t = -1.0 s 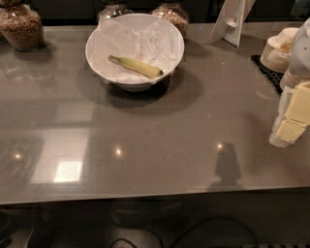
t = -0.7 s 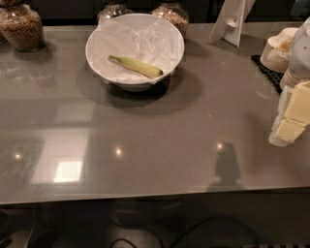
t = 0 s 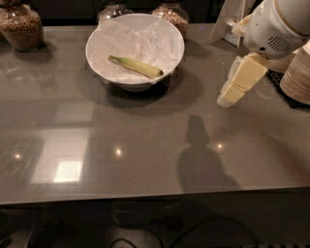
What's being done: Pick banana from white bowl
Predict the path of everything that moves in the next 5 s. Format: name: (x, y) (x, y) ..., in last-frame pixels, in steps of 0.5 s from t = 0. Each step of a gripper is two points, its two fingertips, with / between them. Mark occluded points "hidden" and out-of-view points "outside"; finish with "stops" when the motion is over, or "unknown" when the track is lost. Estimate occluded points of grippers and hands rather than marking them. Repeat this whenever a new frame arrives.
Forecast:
robot gripper: (228, 101)/(222, 103) (204, 86)/(199, 87) (180, 71)/(176, 72) (158, 59)/(155, 59) (145, 54)/(143, 52) (138, 53)/(139, 47) (137, 62)/(139, 52) (135, 70)/(140, 57) (137, 75)/(141, 62) (140, 76)/(144, 64) (143, 76)/(146, 65)

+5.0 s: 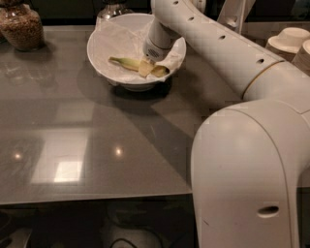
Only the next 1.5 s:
yellow-green banana: (140, 66) (140, 63) (139, 57) (142, 50)
robot gripper: (143, 76)/(146, 65) (141, 70)/(145, 61) (139, 65)/(142, 55) (141, 59)/(144, 48)

